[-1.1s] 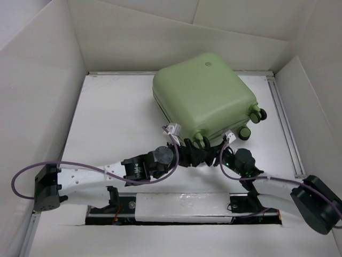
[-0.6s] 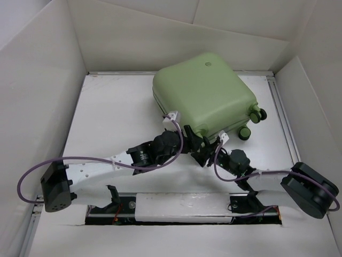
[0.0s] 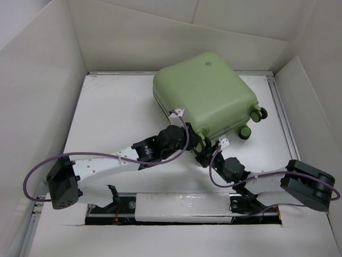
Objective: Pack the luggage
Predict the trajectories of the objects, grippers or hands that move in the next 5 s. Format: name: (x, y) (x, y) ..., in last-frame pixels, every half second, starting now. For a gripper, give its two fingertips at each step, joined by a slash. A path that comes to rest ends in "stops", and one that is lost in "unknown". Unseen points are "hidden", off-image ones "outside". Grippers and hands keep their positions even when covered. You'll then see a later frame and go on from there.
robot's left gripper: (197, 137)/(201, 137) (209, 137)/(211, 137) (198, 128)/(205, 129) (178, 158)/(186, 159) (198, 150)/(209, 152) (196, 147)/(205, 148) (201, 147)/(203, 148) (198, 147)/(200, 147) (186, 141)/(187, 141) (180, 138)/(183, 138) (150, 132)/(165, 127)
robot's right gripper: (193, 149)/(194, 149) (174, 161)/(174, 161) (169, 161)/(170, 160) (190, 148)/(206, 147) (208, 138)/(227, 136) (208, 139)/(222, 134) (204, 143)/(215, 138) (206, 142)/(215, 138) (207, 142)/(215, 138) (201, 142)/(210, 138) (191, 138)/(207, 127)

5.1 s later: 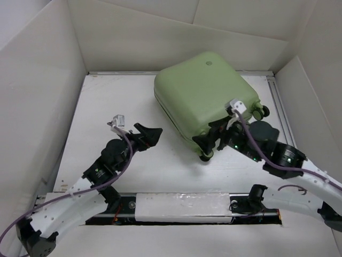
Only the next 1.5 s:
robot's left gripper: (148, 133)/(162, 129) (145, 141)/(157, 138) (130, 121)/(145, 113) (103, 99)/(115, 85)
robot's right gripper: (194, 135)/(209, 123) (224, 141)/(239, 130) (239, 121)/(260, 115) (333, 100)/outside

